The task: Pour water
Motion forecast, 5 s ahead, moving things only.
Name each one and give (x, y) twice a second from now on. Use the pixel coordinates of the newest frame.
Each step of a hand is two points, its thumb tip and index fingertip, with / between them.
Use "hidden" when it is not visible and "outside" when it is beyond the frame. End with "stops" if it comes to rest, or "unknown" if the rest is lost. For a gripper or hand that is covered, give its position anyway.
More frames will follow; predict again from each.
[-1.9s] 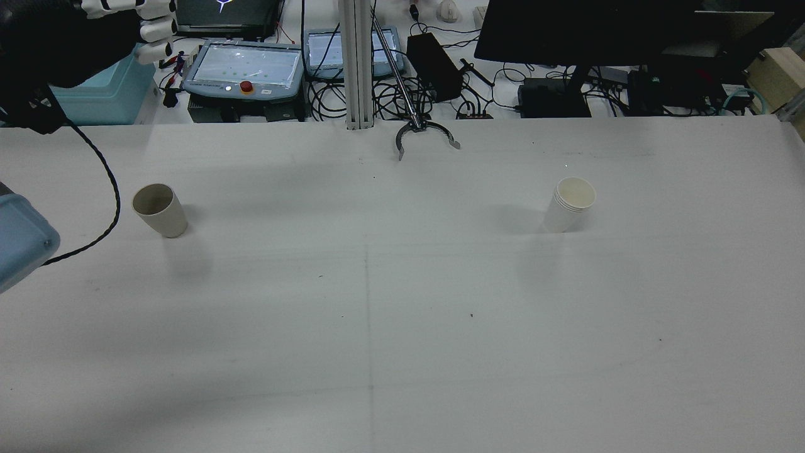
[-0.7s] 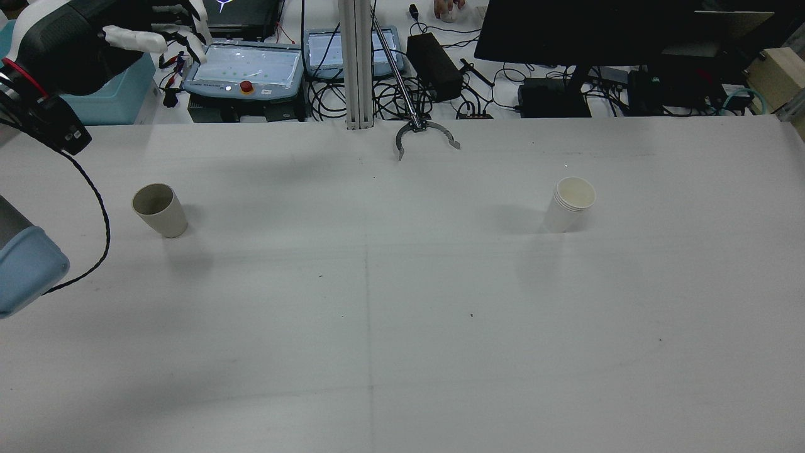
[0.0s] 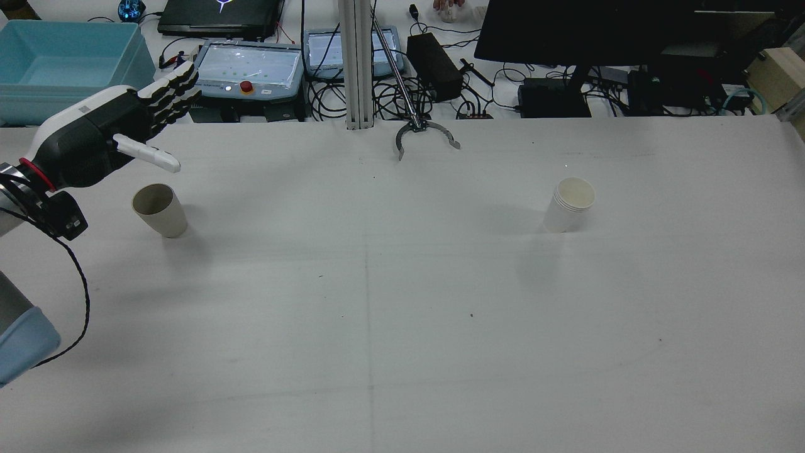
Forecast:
left robot hand: (177, 167)/(192, 64) (177, 193)/(178, 99) (156, 192)/(141, 102) (152, 221)/(142, 133) (150, 229)/(142, 145) (148, 236)/(141, 156) (155, 236)/(148, 157) (165, 234)/(158, 155) (171, 233)/(165, 155) (172, 232)/(185, 184) (170, 220)/(180, 177)

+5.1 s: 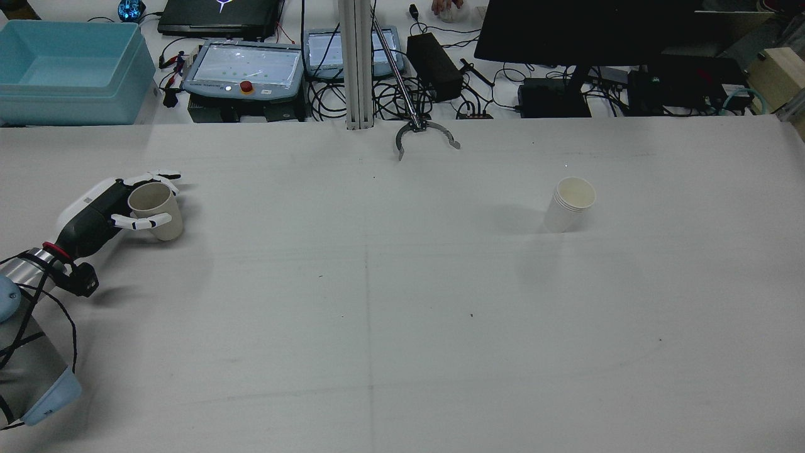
beige paper cup: (156, 211) (159, 193) (160, 178) (163, 171) (163, 166) (154, 170) (145, 174) (135, 178) (122, 183) (111, 187) (108, 192)
left robot hand: (170, 218)/(180, 176) (174, 199)/(185, 154) (176, 184)/(188, 136) (179, 178)/(192, 128) (179, 173)/(193, 122) (170, 177)/(184, 125) (161, 182)/(176, 129) (151, 186)/(167, 133) (137, 190)/(155, 138) (126, 195)/(145, 142) (123, 199)/(142, 146)
right robot hand: outside outside (762, 65)/(794, 30) (696, 121)/(720, 73) (640, 167)/(658, 109) (623, 183)/(642, 126) (606, 198)/(626, 143) (589, 211)/(611, 157) (577, 211)/(599, 158) (566, 212)/(589, 161) (561, 213)/(581, 170)

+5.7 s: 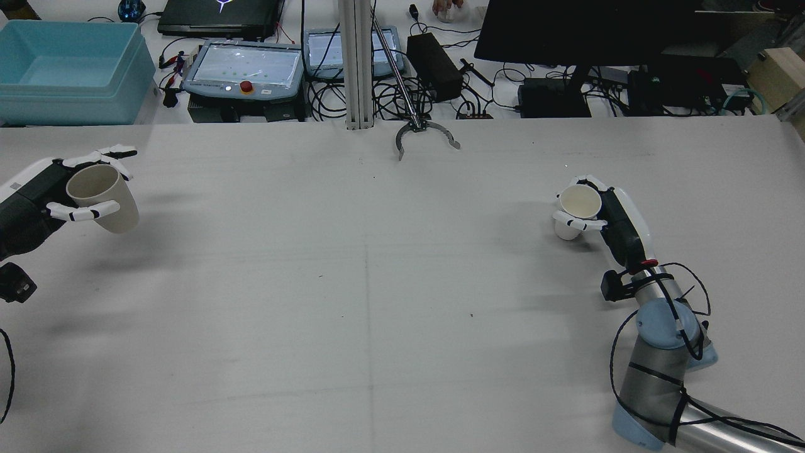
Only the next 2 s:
beige paper cup: (103, 198) (100, 202) (95, 204) (117, 197) (138, 190)
white paper cup: (576, 210) (580, 210) (580, 205) (584, 193) (587, 180)
left robot hand: (118, 205)/(137, 152) (116, 209)/(134, 156) (111, 212)/(131, 158) (131, 205)/(154, 153) (152, 199)/(177, 147)
right robot hand: (555, 215)/(570, 182) (558, 211)/(574, 180) (559, 206)/(566, 167) (562, 193)/(575, 148) (566, 180)/(584, 130)

